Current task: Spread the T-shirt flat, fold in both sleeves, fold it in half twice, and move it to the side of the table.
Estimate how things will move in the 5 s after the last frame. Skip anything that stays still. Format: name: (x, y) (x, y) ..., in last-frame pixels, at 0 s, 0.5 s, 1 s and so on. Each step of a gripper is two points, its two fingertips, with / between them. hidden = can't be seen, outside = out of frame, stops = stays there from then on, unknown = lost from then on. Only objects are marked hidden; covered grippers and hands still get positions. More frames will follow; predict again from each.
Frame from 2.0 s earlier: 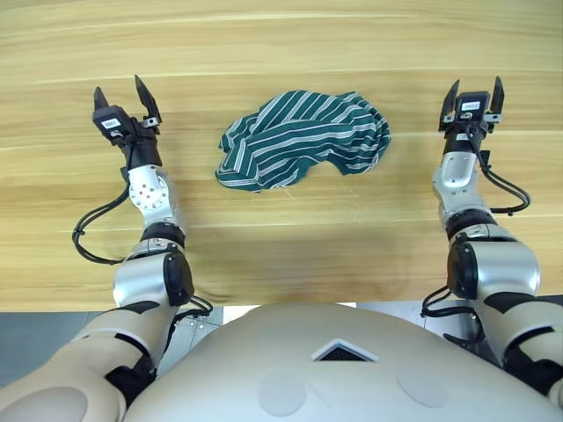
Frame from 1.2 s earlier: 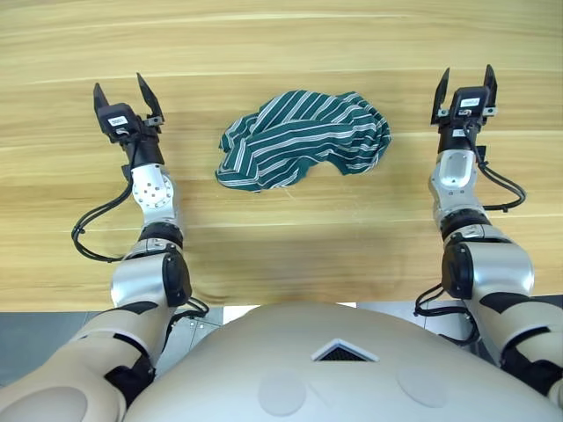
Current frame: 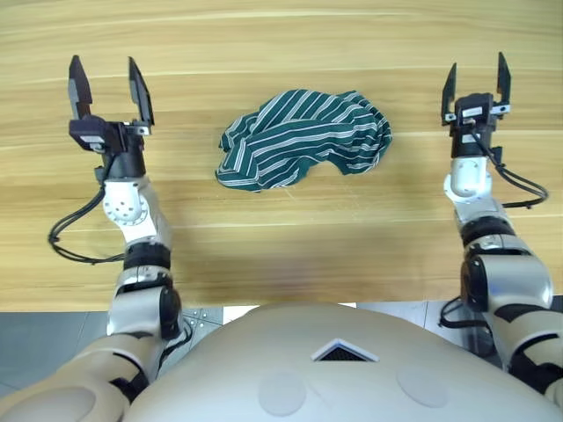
green striped T-shirt: (304, 139) (304, 139) (304, 139) (304, 139) (304, 139) (304, 139) (304, 139) (303, 139) (302, 140) (297, 140) (293, 140)
left gripper: (76, 55)/(130, 57) (216, 165)/(240, 196) (222, 145)/(246, 175) (222, 140)/(243, 171) (233, 141)/(247, 171) (226, 133)/(240, 170) (223, 133)/(234, 164) (222, 137)/(228, 154) (219, 140)/(221, 146) (212, 137)/(214, 143) (205, 134)/(207, 141)
right gripper: (455, 62)/(501, 52) (446, 85)/(487, 65) (433, 95)/(470, 75) (430, 101)/(466, 82) (429, 104)/(464, 85) (425, 107)/(459, 89) (413, 123)/(444, 103) (396, 147)/(421, 123) (381, 164)/(401, 140) (377, 159)/(390, 142) (373, 154)/(380, 144)

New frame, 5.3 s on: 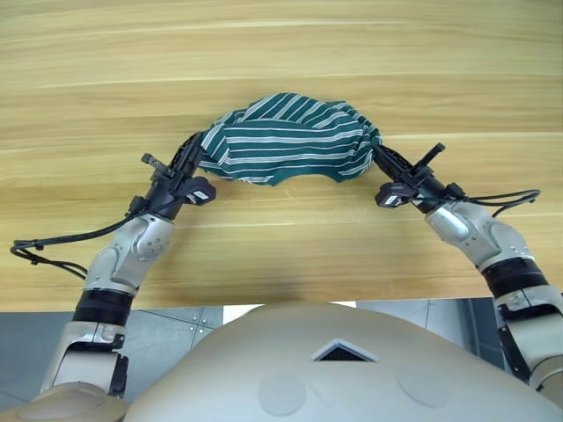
green striped T-shirt: (290, 141) (311, 99) (309, 99) (307, 98) (304, 107) (300, 120) (301, 124) (308, 132) (311, 137) (309, 137) (294, 143)
left gripper: (201, 133)/(203, 139) (126, 85)/(134, 87) (162, 109)/(168, 112) (199, 133)/(203, 138) (211, 153)/(215, 162) (173, 166)/(182, 178) (137, 164)/(153, 176) (137, 144)/(154, 156) (157, 131)/(173, 144) (209, 127)/(219, 143) (201, 140)/(215, 153)
right gripper: (371, 150)/(374, 145) (498, 44)/(507, 41) (454, 84)/(460, 80) (410, 124)/(414, 118) (384, 170)/(388, 163) (394, 202)/(404, 191) (401, 200)/(416, 184) (387, 196)/(399, 182) (381, 185)/(393, 170) (388, 165)/(406, 146) (380, 170)/(395, 154)

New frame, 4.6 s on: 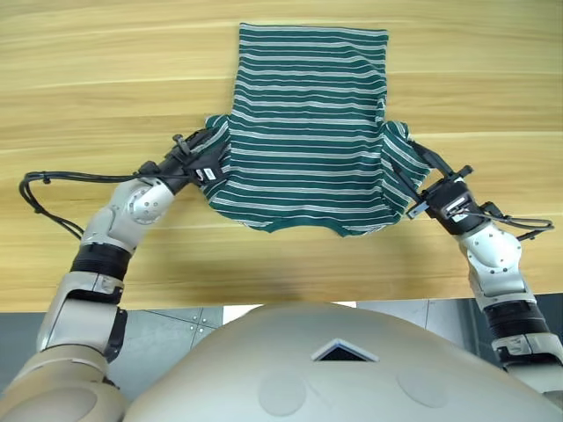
green striped T-shirt: (309, 137) (290, 145) (304, 145) stops
left gripper: (219, 127)/(229, 142) (197, 143)/(211, 156) (150, 129)/(165, 142) (172, 176)/(182, 188) (184, 189)/(190, 202) (182, 167)/(187, 180) (184, 170)/(188, 180) (185, 170)/(189, 180) (191, 176)/(193, 183) (183, 162)/(186, 168) (204, 158)/(208, 164)
right gripper: (390, 161)/(409, 141) (377, 172)/(391, 157) (396, 171)/(412, 156) (398, 146)/(418, 131) (400, 135)/(422, 119) (402, 141)/(424, 126) (402, 141)/(425, 127) (401, 142)/(423, 128) (400, 144)/(422, 129) (399, 145)/(422, 131) (396, 148)/(417, 134)

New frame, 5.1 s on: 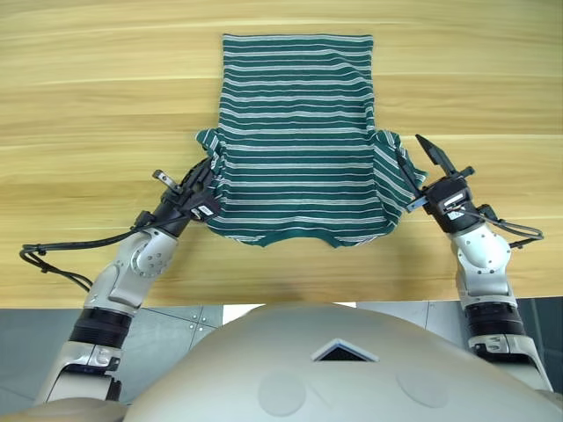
left gripper: (210, 158)/(214, 164) (235, 153)/(238, 160) (255, 162)/(265, 179) (241, 157)/(258, 177) (244, 143)/(268, 167) (259, 150)/(281, 178) (264, 162)/(286, 188) (266, 164)/(287, 192) (258, 163)/(280, 189) (259, 166)/(281, 192) (259, 169)/(281, 195)
right gripper: (396, 149)/(416, 134) (386, 155)/(406, 139) (384, 157)/(403, 140) (430, 164)/(445, 149) (420, 184)/(427, 170) (413, 181)/(418, 167) (420, 161)/(421, 156) (450, 166)/(457, 155) (418, 191)/(425, 176) (416, 176)/(420, 163) (412, 167)/(413, 161)

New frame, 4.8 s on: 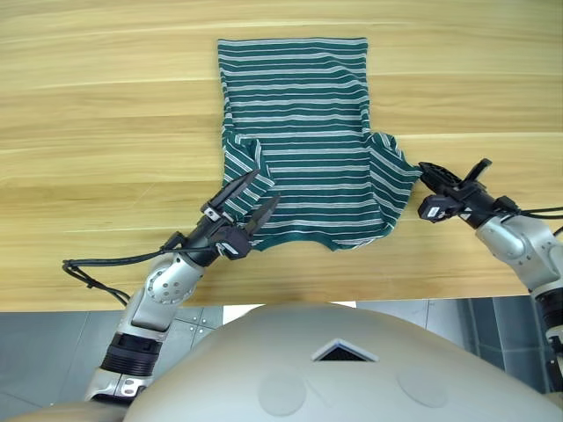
left gripper: (259, 169)/(281, 195) (259, 170)/(281, 196) (261, 171)/(281, 195) (264, 169)/(284, 193) (164, 136)/(190, 160) (205, 182)/(219, 204) (235, 210)/(240, 232) (228, 211)/(230, 234) (214, 214)/(216, 237) (236, 219)/(235, 243) (248, 222)/(247, 244)
right gripper: (419, 169)/(420, 163) (402, 164)/(403, 158) (373, 160)/(375, 155) (337, 180)/(340, 173) (377, 169)/(393, 149) (386, 201)/(397, 182) (390, 222)/(396, 202) (388, 226)/(390, 204) (386, 228)/(386, 206) (383, 230)/(381, 205) (381, 229)/(379, 206)

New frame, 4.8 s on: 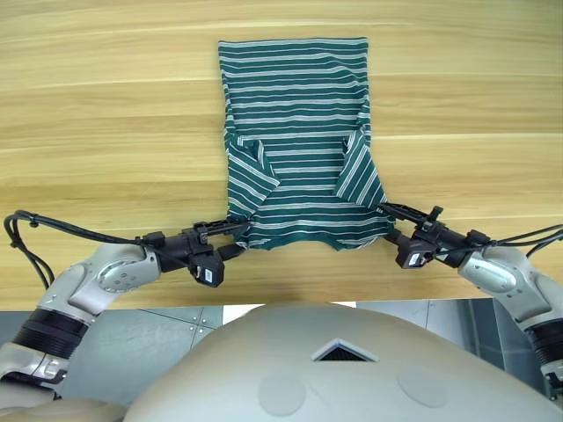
green striped T-shirt: (300, 145) (300, 145) (301, 144) (301, 149) (300, 163) (293, 134) (290, 102) (292, 90) (293, 104) (303, 141) (313, 178)
left gripper: (249, 222)/(247, 246) (248, 222)/(246, 240) (246, 222)/(245, 233) (247, 229)/(246, 235) (250, 245)/(250, 250) (232, 169)/(236, 175) (216, 68)/(222, 73) (212, 51)/(221, 60) (190, 47)/(208, 60) (162, 38)/(189, 49) (134, 29)/(169, 38)
right gripper: (381, 231)/(378, 205) (381, 227)/(379, 208) (381, 222)/(380, 211) (381, 223)/(380, 217) (380, 226)/(381, 220) (377, 143)/(381, 137) (358, 44)/(363, 38) (352, 30)/(363, 18) (342, 71)/(357, 49) (338, 147)/(345, 122) (334, 223)/(333, 196)

